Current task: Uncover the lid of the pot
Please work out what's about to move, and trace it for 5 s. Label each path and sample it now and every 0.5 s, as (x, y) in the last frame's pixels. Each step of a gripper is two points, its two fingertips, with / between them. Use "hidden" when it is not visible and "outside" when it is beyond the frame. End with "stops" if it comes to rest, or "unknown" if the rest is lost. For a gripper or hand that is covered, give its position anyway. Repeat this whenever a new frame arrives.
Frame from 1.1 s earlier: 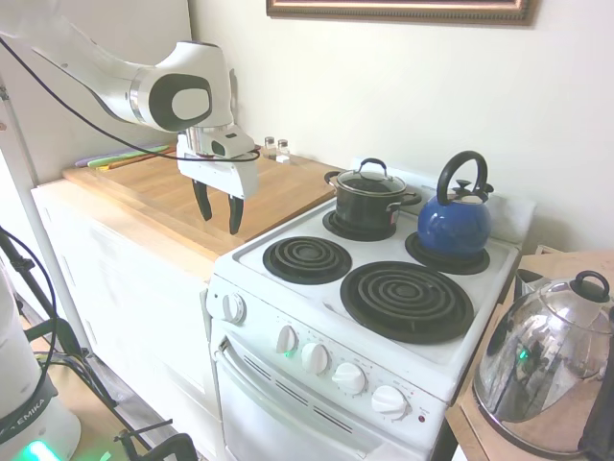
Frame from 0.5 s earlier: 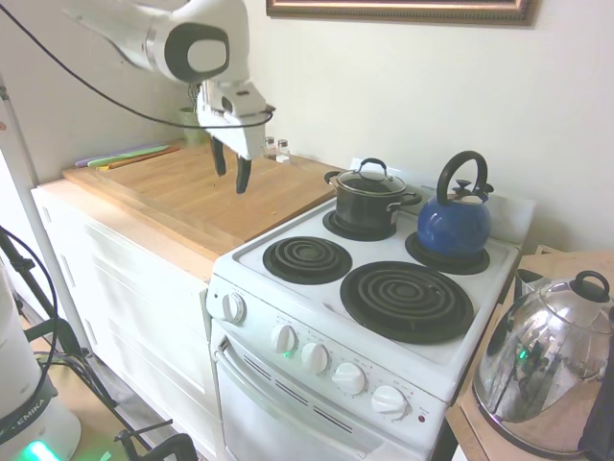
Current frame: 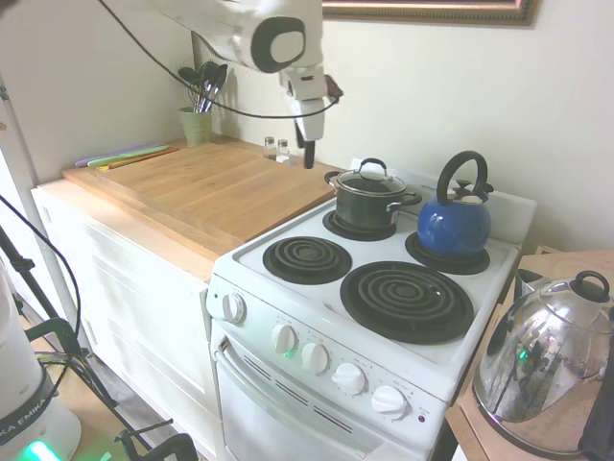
glass pot lid with black handle: (371, 181) (371, 181) (371, 181) (372, 181) (373, 181) (375, 180) (376, 165) (337, 137) (269, 124) (247, 153) (225, 182)
gripper: (310, 164)/(304, 145) (363, 159)/(362, 140) (372, 165)/(372, 148) (372, 166)/(373, 154) (375, 166)/(375, 162) (377, 163)/(377, 163) (382, 151)/(382, 151) (343, 104)/(343, 104) (255, 112)/(255, 112) (221, 173)/(221, 173) (214, 179)/(214, 179)

